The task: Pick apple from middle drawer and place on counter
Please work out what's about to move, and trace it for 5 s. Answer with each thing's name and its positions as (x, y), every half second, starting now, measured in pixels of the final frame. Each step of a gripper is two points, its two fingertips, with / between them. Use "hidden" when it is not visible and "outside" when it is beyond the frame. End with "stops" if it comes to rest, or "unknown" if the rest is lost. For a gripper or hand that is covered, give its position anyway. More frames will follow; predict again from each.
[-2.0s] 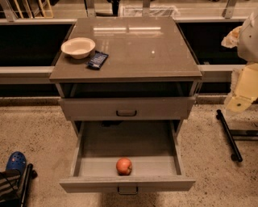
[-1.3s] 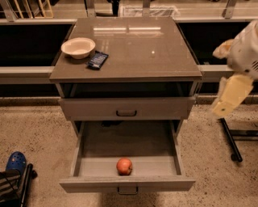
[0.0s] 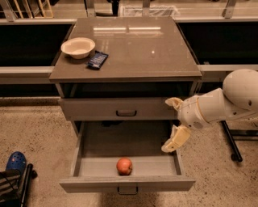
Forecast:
red apple: (125, 167) (125, 167) (125, 167) (125, 167) (125, 167) (125, 167) (125, 167) (124, 165) (124, 164) (124, 163) (124, 158)
robot gripper: (166, 101)/(163, 150) (143, 107)/(137, 150) (125, 118)/(119, 159) (125, 122)/(119, 162) (126, 131)/(119, 171) (125, 138)/(120, 171) (124, 146)/(120, 171) (124, 150)/(120, 173) (122, 153)/(120, 172) (122, 152)/(119, 171) (121, 148)/(120, 167)

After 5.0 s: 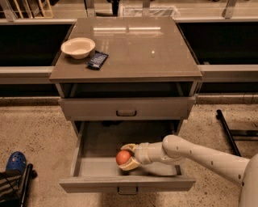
red apple: (124, 158) (127, 141) (131, 118) (136, 95) (142, 71) (145, 62) (149, 54) (147, 53) (145, 53) stops
robot gripper: (121, 148)/(120, 167) (124, 130)/(123, 151) (127, 106)/(127, 128) (131, 83)/(133, 106) (137, 58)/(137, 81) (143, 50)/(139, 70) (149, 42)/(141, 59) (147, 41)/(138, 56) (146, 42)/(137, 56) (147, 41)/(136, 58) (153, 37)/(135, 60)

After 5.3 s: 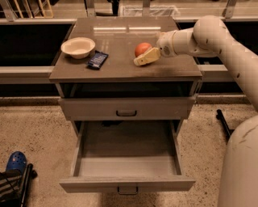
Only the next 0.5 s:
robot gripper: (157, 35)/(135, 62) (162, 34)/(140, 63)

